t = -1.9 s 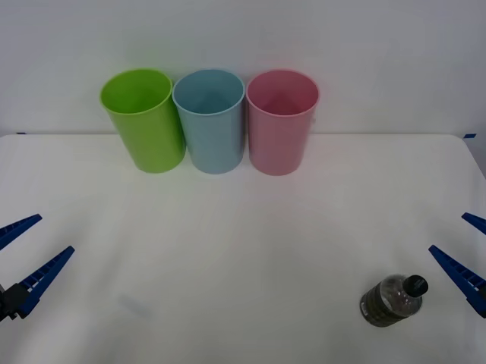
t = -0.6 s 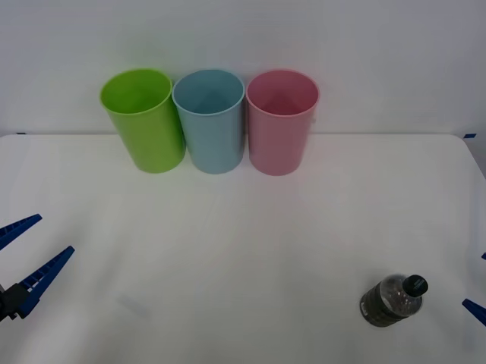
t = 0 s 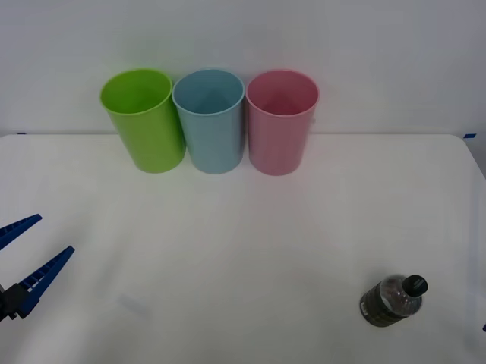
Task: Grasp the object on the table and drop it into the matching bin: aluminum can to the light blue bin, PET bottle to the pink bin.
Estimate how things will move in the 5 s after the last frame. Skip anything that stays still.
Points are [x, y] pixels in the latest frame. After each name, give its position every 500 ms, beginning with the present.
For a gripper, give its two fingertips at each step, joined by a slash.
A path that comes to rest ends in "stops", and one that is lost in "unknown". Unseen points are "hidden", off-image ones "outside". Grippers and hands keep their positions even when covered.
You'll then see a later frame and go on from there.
robot's right gripper: outside [470, 339]/[482, 290] [446, 339]/[461, 292] [421, 337]/[439, 292] [402, 338]/[420, 293] [385, 334]/[405, 291] [371, 328]/[392, 287] [359, 322]/[382, 282] [354, 318]/[378, 279] [354, 318]/[378, 279] [360, 311]/[377, 284]

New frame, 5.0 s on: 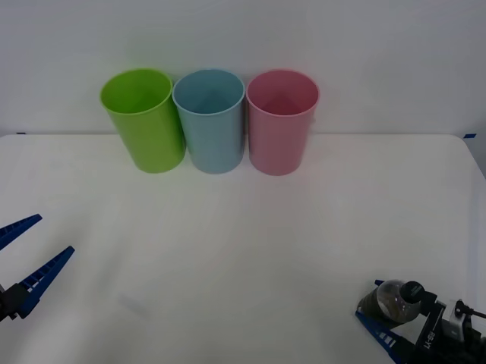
PET bottle with black cap: [390, 306] [390, 306] [388, 286] [386, 250] [383, 209] [377, 159] [364, 117] [346, 81] [324, 58] [303, 43] [293, 39]
robot's right gripper: [360, 311]/[377, 284] [365, 302]/[373, 290] [363, 282]/[370, 270] [358, 244]/[366, 233] [352, 206]/[359, 195] [345, 154]/[354, 145] [335, 112]/[345, 105] [313, 79]/[324, 74] [299, 55]/[309, 53] [282, 40]/[293, 38] [274, 37]/[286, 36]

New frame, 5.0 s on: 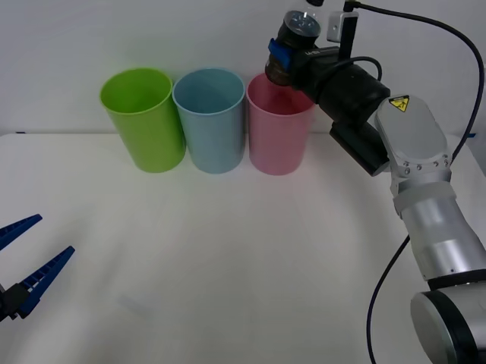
PET bottle with black cap: [293, 39] [291, 41] [289, 50] [278, 123] [277, 123] [280, 125] [276, 132] stops
robot's right gripper: [274, 37]/[286, 36] [273, 38]/[285, 37] [265, 39]/[291, 35] [259, 40]/[299, 34] [271, 48]/[311, 39] [290, 64]/[329, 52] [315, 101]/[352, 83] [338, 149]/[372, 126] [358, 194]/[390, 163] [374, 236]/[405, 200] [388, 273]/[419, 236]

